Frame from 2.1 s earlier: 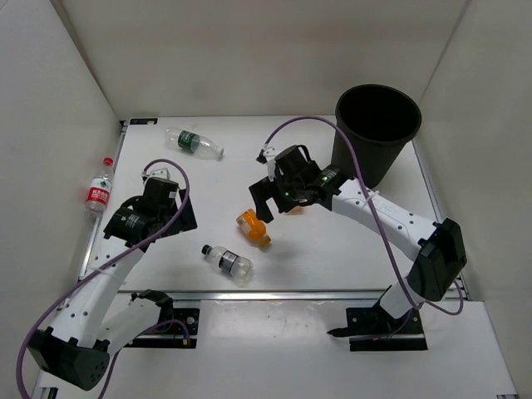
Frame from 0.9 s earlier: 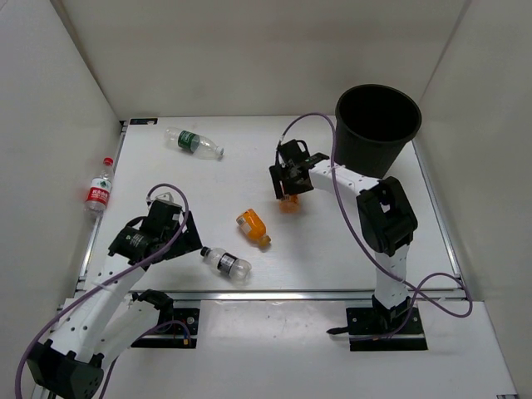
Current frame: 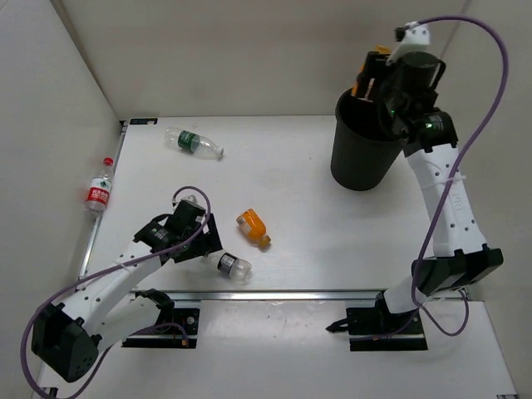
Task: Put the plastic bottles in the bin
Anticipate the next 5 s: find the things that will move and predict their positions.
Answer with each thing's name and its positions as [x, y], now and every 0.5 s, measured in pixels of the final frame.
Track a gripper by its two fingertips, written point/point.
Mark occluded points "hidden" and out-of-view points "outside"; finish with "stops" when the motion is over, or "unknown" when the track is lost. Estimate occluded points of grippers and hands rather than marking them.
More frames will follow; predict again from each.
orange juice bottle: [371, 73] [380, 133] hidden hidden hidden hidden hidden hidden hidden hidden hidden
clear bottle with black label: [228, 263] [227, 264] [221, 268] [222, 262] [236, 225] [253, 200] [252, 208] [259, 202] [282, 179] [372, 101] hidden
robot's left gripper: [193, 254]/[220, 246] [203, 252]/[228, 244] [205, 255]/[226, 250] [209, 252]/[227, 248] [226, 203]/[243, 199] [244, 179]/[258, 176] [250, 183]/[262, 182] [246, 181]/[259, 179] [209, 170]/[231, 164] [134, 183]/[161, 170] [85, 188]/[112, 174]
robot's right gripper: [361, 78]/[382, 79] [369, 105]/[400, 109] [345, 112]/[378, 110] [297, 189]/[323, 179] [282, 210]/[296, 204] [263, 215]/[268, 210] [253, 216]/[254, 213] [249, 212]/[250, 212] [278, 187]/[282, 186] [370, 101]/[384, 103] [370, 124]/[396, 129]

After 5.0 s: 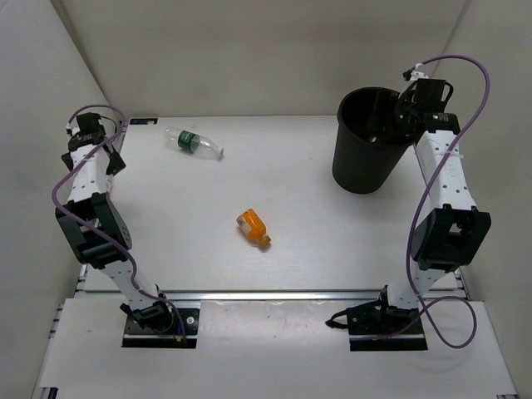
clear bottle with red label: hidden hidden [99, 190] [99, 190] [102, 185] [159, 158] [233, 162] [272, 202] [286, 186] [376, 98] [387, 132]
robot's left gripper: [85, 187]/[111, 174] [88, 184]/[115, 177] [89, 192]/[115, 188] [86, 189]/[112, 186] [95, 188]/[108, 186] [112, 146]/[130, 140] [253, 190]/[264, 193] [266, 202]/[273, 205] [257, 195]/[268, 199] [186, 154]/[211, 142] [182, 150]/[202, 135]
robot's right gripper: [369, 124]/[396, 129] [360, 116]/[389, 118] [366, 105]/[397, 109] [363, 110]/[393, 116] [358, 111]/[388, 117] [315, 137]/[342, 135] [281, 168]/[297, 162] [268, 176]/[275, 173] [290, 157]/[298, 156] [391, 67]/[405, 68] [385, 97]/[417, 101]

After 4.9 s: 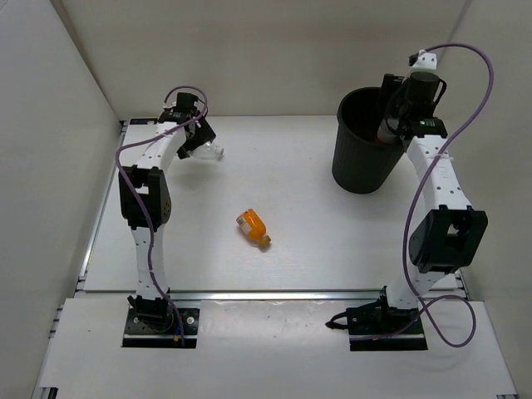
clear bottle with red label: [390, 127] [380, 146] [382, 150] hidden [380, 149] [380, 149] [383, 149] [381, 149] [381, 150] [385, 150] [386, 149]
clear bottle with green label: [194, 143] [194, 143] [197, 143] [205, 147] [243, 172] [256, 188] [261, 193] [268, 194] [360, 99] [377, 113] [372, 132]
robot's left gripper: [187, 155]/[208, 141] [168, 143]/[185, 125] [175, 149]/[188, 131] [188, 144]/[201, 132] [230, 150]/[248, 148] [252, 166]/[265, 166] [257, 172]/[268, 175] [249, 174]/[265, 177] [218, 176]/[244, 171] [229, 209]/[256, 206] [215, 199]/[242, 194]
robot's right gripper: [386, 98]/[413, 101] [398, 82]/[435, 85] [394, 90]/[434, 93] [336, 114]/[370, 106] [283, 193]/[294, 188] [267, 198]/[270, 189] [255, 205]/[256, 197] [254, 203]/[255, 200] [356, 98]/[367, 98] [379, 100]/[407, 105] [303, 124]/[331, 112]

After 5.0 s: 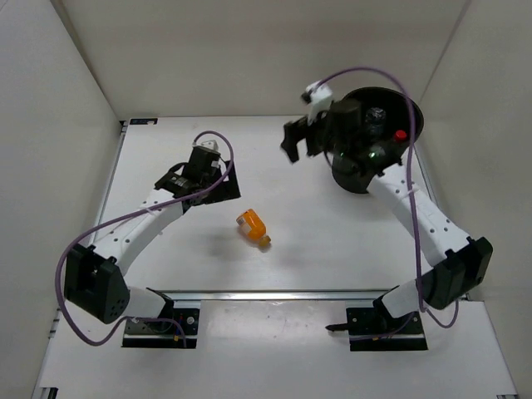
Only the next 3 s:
orange juice bottle: [254, 228] [254, 228] [261, 217] [388, 98] hidden hidden hidden
robot's left gripper: [210, 197]/[238, 192] [165, 196]/[194, 186] [163, 201]/[192, 192] [187, 196]/[216, 190] [191, 194]/[219, 188] [173, 191]/[202, 183] [157, 201]/[187, 191]
robot's right gripper: [286, 144]/[312, 130] [249, 237]/[268, 221] [254, 222]/[268, 215] [376, 92]/[396, 95] [370, 113]/[400, 117] [338, 165]/[371, 162] [317, 225]/[344, 220]

